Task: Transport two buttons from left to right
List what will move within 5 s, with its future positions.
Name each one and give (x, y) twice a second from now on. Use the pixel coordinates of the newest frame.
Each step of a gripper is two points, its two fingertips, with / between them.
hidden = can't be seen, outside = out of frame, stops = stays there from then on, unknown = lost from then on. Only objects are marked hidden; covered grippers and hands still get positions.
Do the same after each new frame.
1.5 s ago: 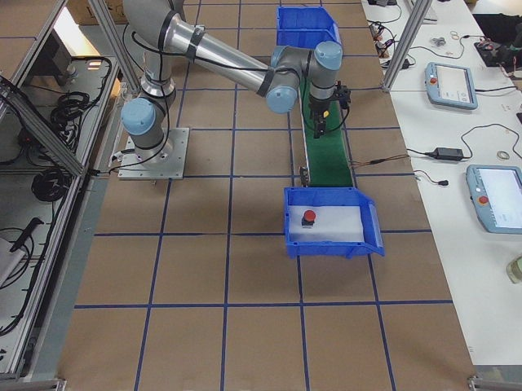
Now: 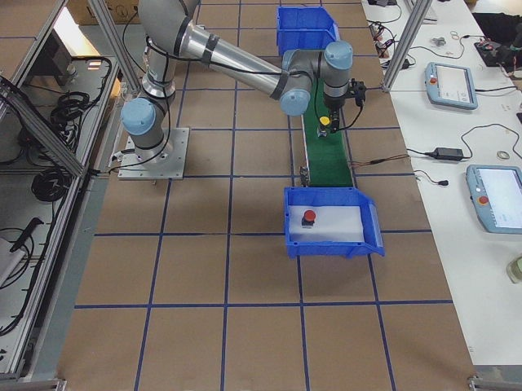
yellow push button: (323, 127) (323, 130) (323, 132) (323, 135) (324, 136) (328, 136) (333, 145) (335, 175) (335, 201) (335, 221) (332, 223)
robot's right gripper: (332, 112)/(334, 131) (331, 115)/(332, 133) (328, 119)/(330, 138) (325, 123)/(328, 141) (326, 126)/(328, 139) (328, 128)/(330, 136) (337, 135)/(339, 142) (336, 174)/(339, 183) (340, 201)/(342, 211) (339, 211)/(340, 222) (335, 214)/(336, 226)

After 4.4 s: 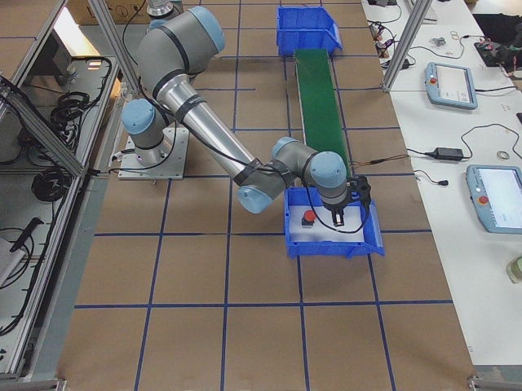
robot's right gripper: (340, 210)/(342, 220) (336, 214)/(337, 225) (334, 214)/(335, 226) (335, 203)/(337, 224) (317, 168)/(318, 193) (288, 116)/(290, 139) (289, 74)/(292, 92) (292, 55)/(299, 70) (289, 55)/(296, 70) stops

